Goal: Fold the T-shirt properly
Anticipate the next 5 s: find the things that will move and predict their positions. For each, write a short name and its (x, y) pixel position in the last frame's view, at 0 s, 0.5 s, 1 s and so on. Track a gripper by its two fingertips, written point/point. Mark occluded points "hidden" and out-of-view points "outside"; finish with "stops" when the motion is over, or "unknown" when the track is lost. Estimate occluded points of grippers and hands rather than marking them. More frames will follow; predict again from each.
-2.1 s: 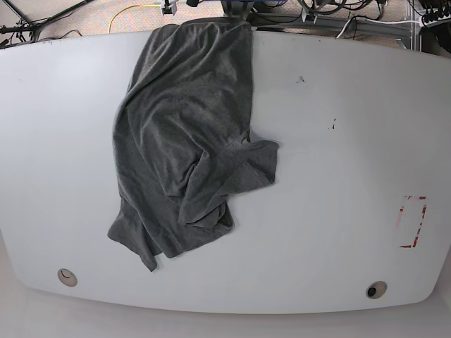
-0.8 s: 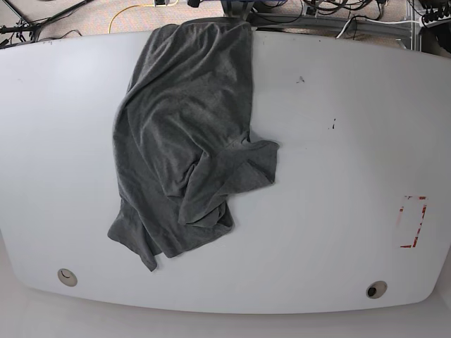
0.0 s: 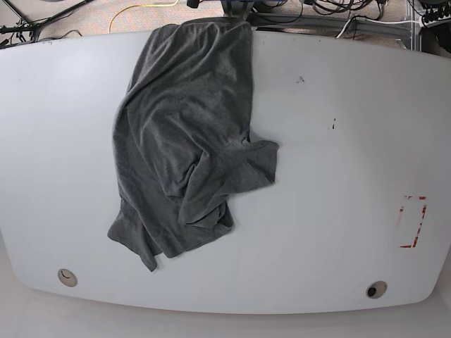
robot's left gripper: outside outside (325, 6)/outside (329, 6)/outside (338, 14)/(311, 5) (341, 21)/(313, 11) (353, 32)/(325, 21) (366, 51)/(336, 41) (383, 76)/(351, 67) (397, 107)/(364, 101) (395, 118)/(363, 112)
robot's right gripper: outside outside outside outside outside outside outside (131, 2)/(119, 3) (132, 17)/(120, 18) (133, 49)/(121, 49) (145, 68)/(134, 67)

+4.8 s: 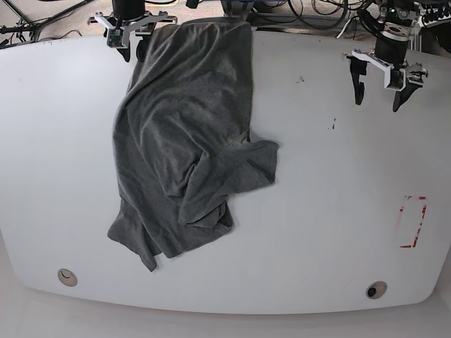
robot's left gripper: (394, 112)/(362, 107) (397, 120)/(365, 114) (391, 124)/(358, 117) (386, 133)/(353, 127) (381, 137)/(349, 133) (380, 138)/(348, 132) (382, 140)/(349, 134) stops
robot's right gripper: (140, 60)/(128, 60) (139, 64)/(128, 64) (149, 61)/(120, 59) (138, 72)/(104, 69) (134, 91)/(99, 90) (134, 100)/(100, 101) (129, 103)/(95, 105) (133, 105)/(99, 106) (134, 114)/(101, 114) (136, 110)/(103, 110) (137, 105)/(111, 105)

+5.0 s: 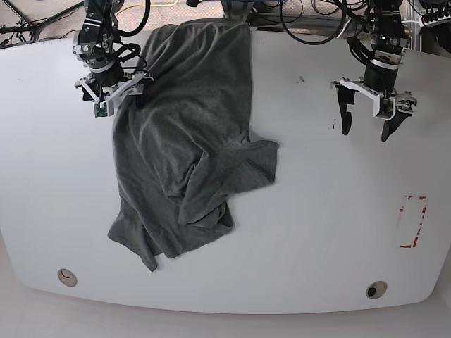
robot's left gripper: (382, 141)/(349, 136) (383, 142)/(349, 136) (384, 142)/(349, 136) (382, 145)/(348, 140) (373, 160)/(339, 155) (363, 166)/(330, 164) (326, 180)/(294, 173) (302, 190)/(271, 181) (285, 200)/(255, 192) (275, 193)/(253, 187) (275, 185)/(262, 182)
robot's right gripper: (137, 105)/(111, 105) (128, 109)/(114, 109) (125, 110)/(118, 110) (122, 113)/(120, 113) (123, 113)/(121, 113) (123, 113)/(121, 113) (124, 114)/(122, 114) (125, 114)/(123, 114) stops

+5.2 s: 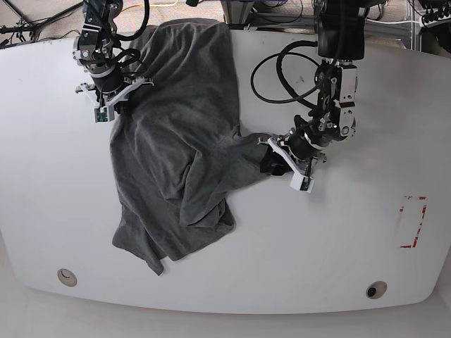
robot's left gripper: (274, 179)/(264, 177) (271, 180)/(269, 179) (274, 177)/(259, 174) (282, 179)/(256, 174) (313, 186)/(285, 184) (320, 182)/(296, 181) (294, 176)/(286, 175) (286, 175)/(284, 175) (283, 179)/(268, 178) (283, 166)/(270, 165) (284, 168)/(271, 167)
robot's right gripper: (128, 112)/(126, 112) (128, 111)/(126, 111) (130, 111)/(128, 111) (129, 112)/(128, 112) (130, 112)/(128, 112) (130, 112)/(128, 112) (131, 111)/(129, 112) (131, 112)/(130, 112) (132, 112)/(130, 112) (141, 108)/(138, 108) (140, 108)/(138, 108)

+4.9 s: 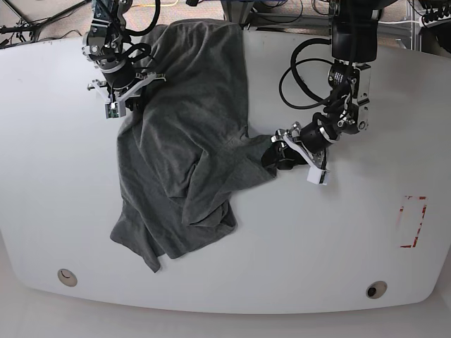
grey T-shirt: (187, 140) (187, 140) (187, 140) (187, 140) (188, 140) (191, 141) (201, 147) (200, 172) (204, 229) (222, 266) (238, 263)
robot's left gripper: (284, 167)/(271, 166) (280, 173)/(263, 171) (269, 178)/(252, 177) (259, 181)/(249, 181) (250, 179)/(248, 179) (263, 176)/(261, 175) (307, 201)/(306, 201) (331, 236)/(330, 236) (345, 298)/(344, 298) (381, 328)/(380, 328) (389, 318)/(388, 318)
robot's right gripper: (141, 108)/(138, 108) (141, 108)/(138, 108) (142, 109)/(139, 109) (142, 109)/(140, 109) (150, 111)/(148, 111) (152, 134)/(150, 135) (148, 167)/(145, 167) (141, 215)/(138, 215) (125, 271)/(121, 271) (131, 319)/(127, 320) (145, 301)/(141, 302)

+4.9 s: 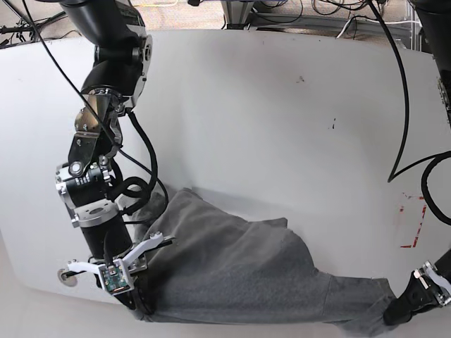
grey T-shirt: (237, 271) (240, 229) (243, 188) (246, 154) (250, 141) (251, 140) stops
robot's left gripper: (395, 331)/(394, 331) (370, 253)/(369, 253) (365, 180)/(365, 180) (373, 134)/(372, 134) (379, 124)/(378, 124) stops
robot's right gripper: (141, 316)/(137, 317) (171, 226)/(167, 227) (187, 153)/(184, 154) (189, 119)/(186, 119) (200, 102)/(181, 107) (207, 125)/(163, 136) (202, 196)/(158, 208) (207, 231)/(170, 241) (222, 220)/(189, 228) (227, 211)/(194, 220) (225, 211)/(206, 217)

